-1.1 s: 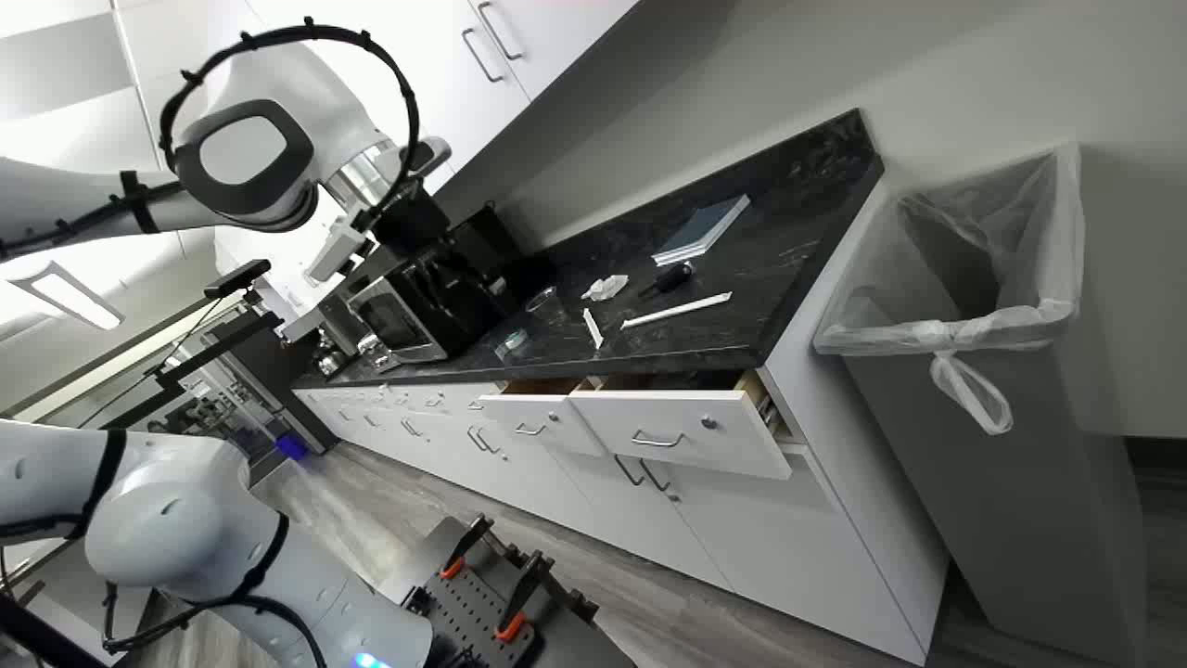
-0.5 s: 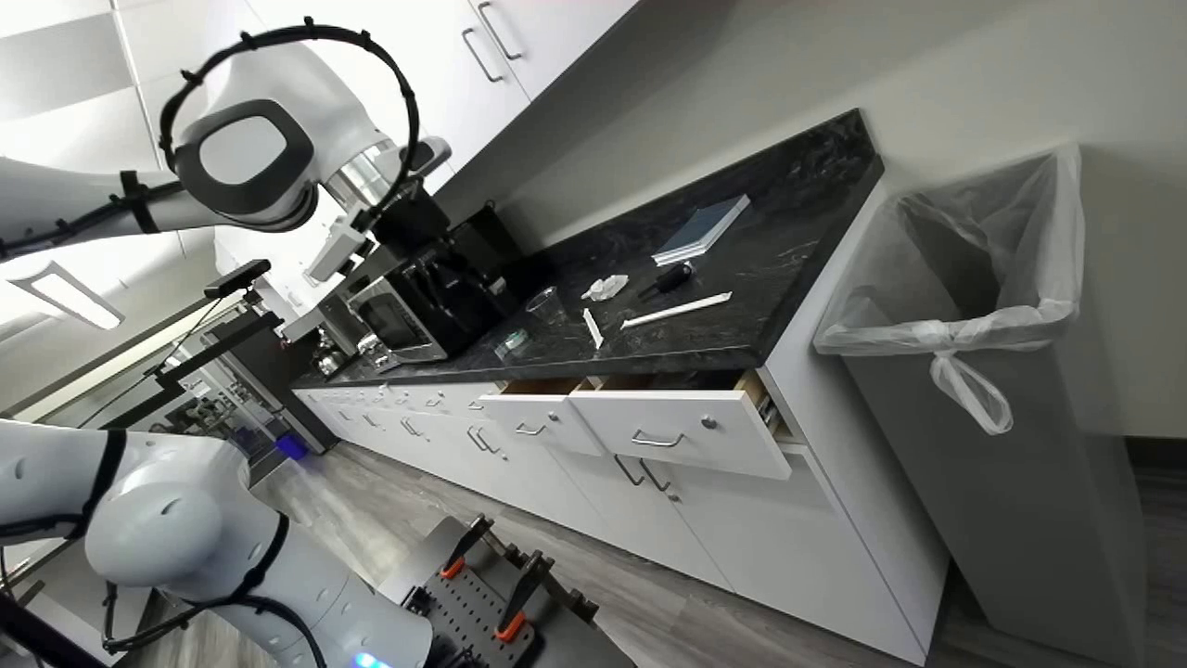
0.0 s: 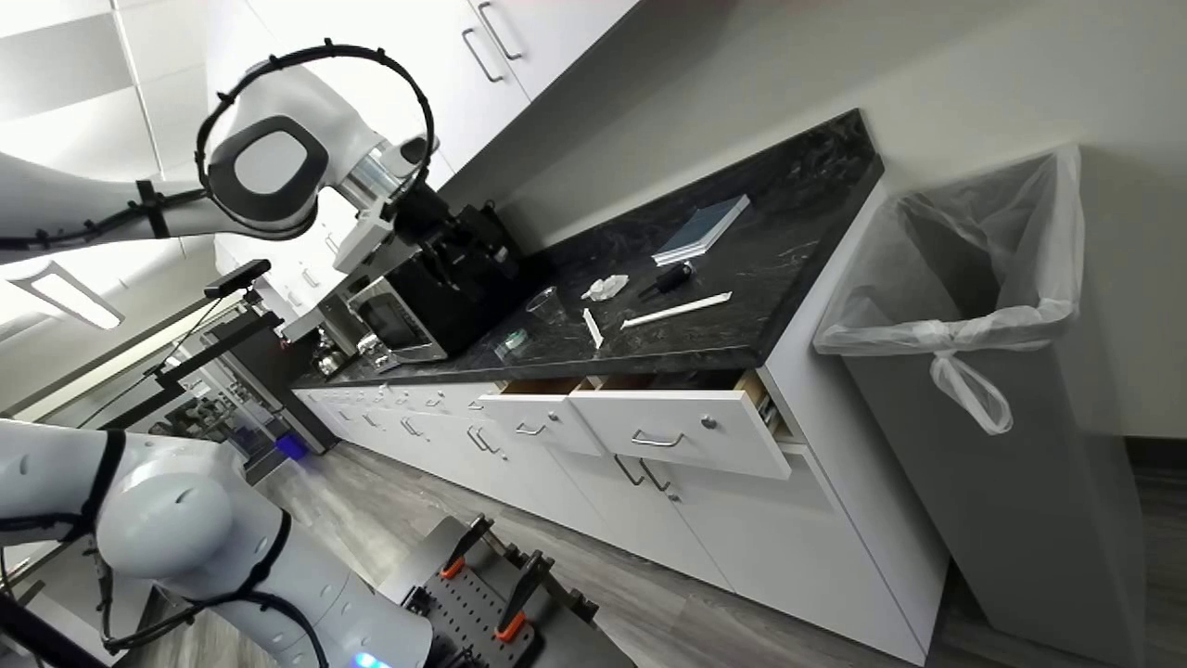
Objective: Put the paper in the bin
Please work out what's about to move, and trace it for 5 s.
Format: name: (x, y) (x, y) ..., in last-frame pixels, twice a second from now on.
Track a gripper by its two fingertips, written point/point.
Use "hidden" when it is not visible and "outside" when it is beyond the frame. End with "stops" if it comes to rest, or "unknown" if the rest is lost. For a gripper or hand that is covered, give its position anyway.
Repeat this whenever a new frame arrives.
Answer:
crumpled white paper: (605, 288) (605, 288) (605, 288) (605, 288) (605, 288) (605, 288) (605, 288) (612, 273) (621, 253) (635, 231) (691, 197)
gripper: (515, 273)/(481, 295) (509, 265)/(482, 286) (514, 266)/(488, 283) (557, 272)/(535, 271) (589, 266)/(573, 255) (601, 276)/(586, 265) (607, 285)/(595, 276) (608, 284)/(604, 281) (608, 281)/(607, 281) (630, 227)/(630, 227) (693, 195)/(693, 194)

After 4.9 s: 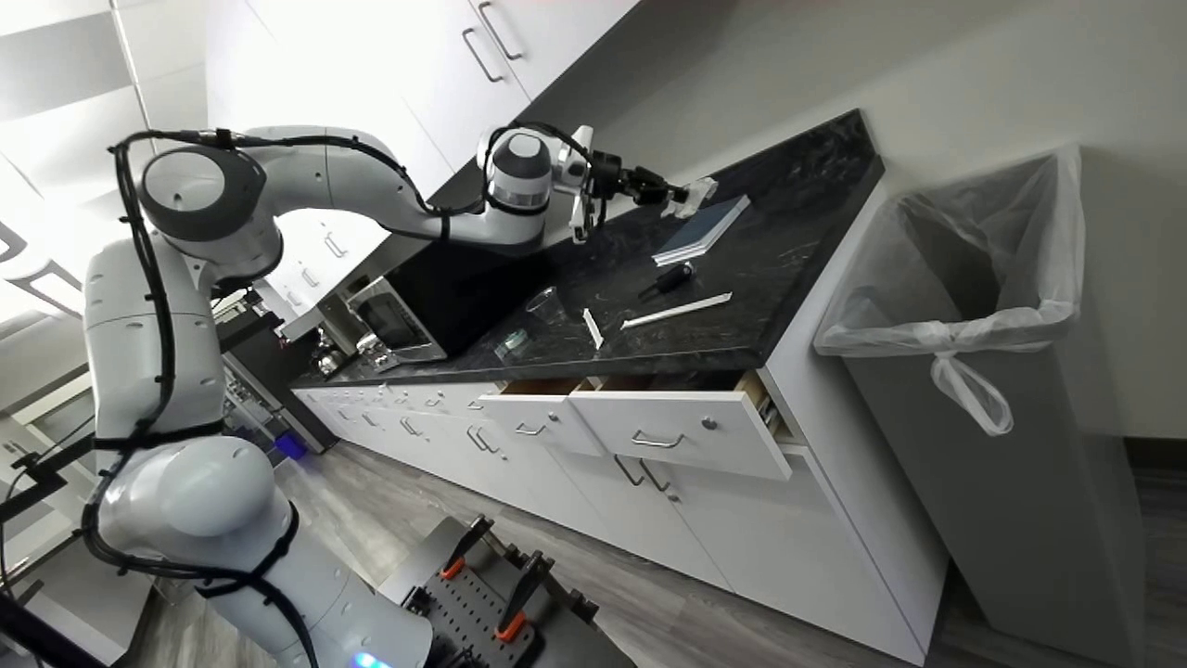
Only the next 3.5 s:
crumpled white paper: (690, 197) (703, 201) (751, 208) hidden hidden hidden hidden hidden
gripper: (685, 195)/(685, 194) (694, 198)/(694, 198) (745, 202)/(745, 202) (836, 186)/(836, 186) (871, 193)/(870, 179) (863, 194)/(863, 159) (829, 158)/(836, 123) (766, 182)/(776, 151)

